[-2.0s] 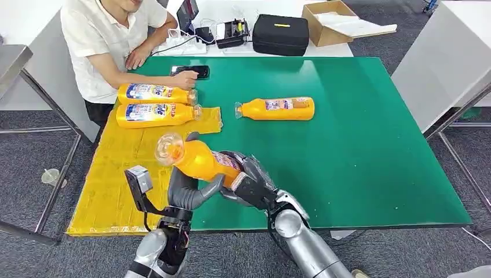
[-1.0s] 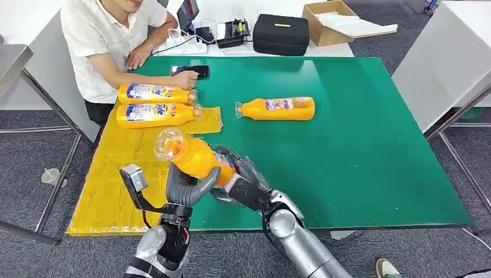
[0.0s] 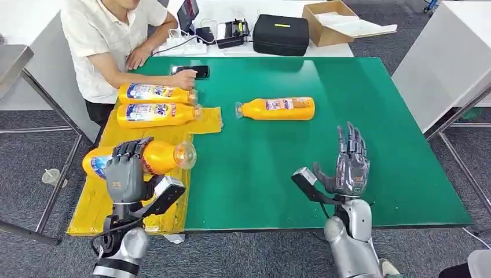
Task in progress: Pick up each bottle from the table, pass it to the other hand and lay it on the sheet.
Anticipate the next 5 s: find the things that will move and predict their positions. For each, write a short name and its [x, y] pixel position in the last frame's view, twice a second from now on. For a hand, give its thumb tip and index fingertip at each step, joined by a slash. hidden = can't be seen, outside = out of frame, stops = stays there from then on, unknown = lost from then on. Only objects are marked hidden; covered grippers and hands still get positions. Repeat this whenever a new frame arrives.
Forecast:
orange detergent bottle: [137, 160] [141, 164] [141, 167] stops
orange detergent bottle: [278, 109] [278, 109] [281, 110] [282, 113] [283, 115] [284, 115] [293, 159] [285, 167] [287, 172] stops
left robot hand: [159, 175]/[151, 138] [163, 174]/[163, 148] [163, 177]/[163, 154] [168, 177]/[170, 151] [173, 176]/[177, 148] [186, 189]/[184, 146] [192, 198]/[183, 152] [202, 210]/[181, 161] [204, 208]/[183, 160] [212, 210]/[189, 160] [216, 209]/[194, 159]
right robot hand: [315, 164]/[340, 127] [308, 166]/[318, 121] [269, 174]/[280, 132] [270, 175]/[275, 137] [271, 176]/[271, 143] [285, 189]/[288, 156] [304, 197]/[308, 161] [315, 201]/[324, 162] [312, 192]/[317, 149] [301, 187]/[305, 149] [302, 188]/[308, 157]
seated person's hand, image left: [193, 71]/[196, 76] [188, 58]/[193, 58] [242, 110]/[254, 110] [245, 110]/[256, 115] [248, 110]/[257, 120] [249, 109]/[258, 120] [255, 143]/[262, 157] [248, 149]/[249, 167] [247, 130]/[254, 143] [161, 135]/[163, 150] [146, 152]/[146, 166]
seated person's hand, image right: [129, 57]/[127, 67] [130, 57]/[128, 67] [138, 53]/[134, 62] [139, 54]/[137, 64] [141, 56]/[139, 65] [140, 55]/[139, 64] [142, 53]/[140, 61] [143, 55]/[141, 64] [141, 56]/[138, 65] [132, 59]/[130, 68] [131, 57]/[129, 68]

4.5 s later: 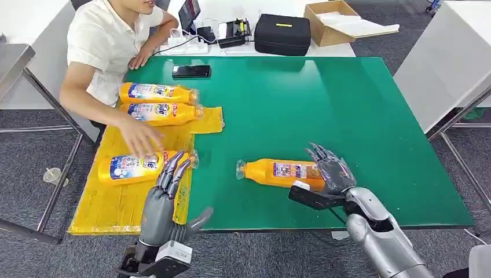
orange detergent bottle: [145, 167] [145, 167] [145, 144] [152, 136] [156, 133] stops
orange detergent bottle: [288, 173] [288, 173] [282, 168] [282, 161] [286, 160] [277, 149] [243, 150] [222, 153] [208, 159] [194, 160] [188, 159]
left robot hand: [212, 210]/[189, 160] [216, 209]/[194, 159] [222, 208]/[200, 157] [226, 207]/[205, 156] [227, 204]/[195, 147] [221, 200]/[201, 174] [228, 193]/[209, 170] [224, 181]/[204, 155] [219, 173]/[199, 145] [212, 166]/[197, 137] [209, 165]/[198, 141]
right robot hand: [301, 187]/[305, 149] [302, 188]/[308, 157] [297, 182]/[305, 152] [300, 180]/[303, 153] [303, 183]/[306, 153] [293, 178]/[297, 145] [263, 182]/[265, 145] [242, 188]/[247, 150] [230, 193]/[235, 154] [222, 197]/[227, 155] [223, 209]/[231, 160]
seated person's hand, image left: [161, 135]/[163, 150] [146, 152]/[146, 166] [146, 131]/[143, 144] [150, 121]/[150, 134] [163, 114]/[156, 133] [152, 97]/[148, 115] [144, 48]/[140, 59] [144, 38]/[142, 46] [144, 38]/[143, 45] [145, 36]/[145, 43] [148, 31]/[149, 37]

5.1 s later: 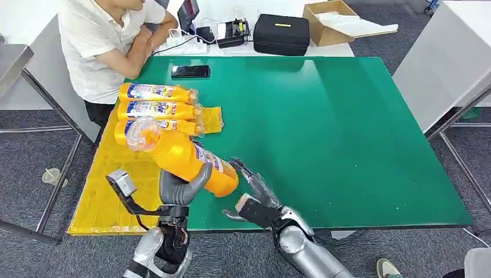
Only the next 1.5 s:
orange detergent bottle: [186, 158] [190, 172] [167, 173] [163, 174]
left robot hand: [209, 164]/[199, 142] [195, 192]/[195, 153] [175, 189]/[181, 157] [173, 185]/[176, 157]
right robot hand: [223, 211]/[232, 161] [288, 183]/[312, 142] [309, 164]/[345, 127] [300, 161]/[336, 124]
bystander's hand: outside outside [472, 143]/[466, 154] [447, 140]/[438, 155]

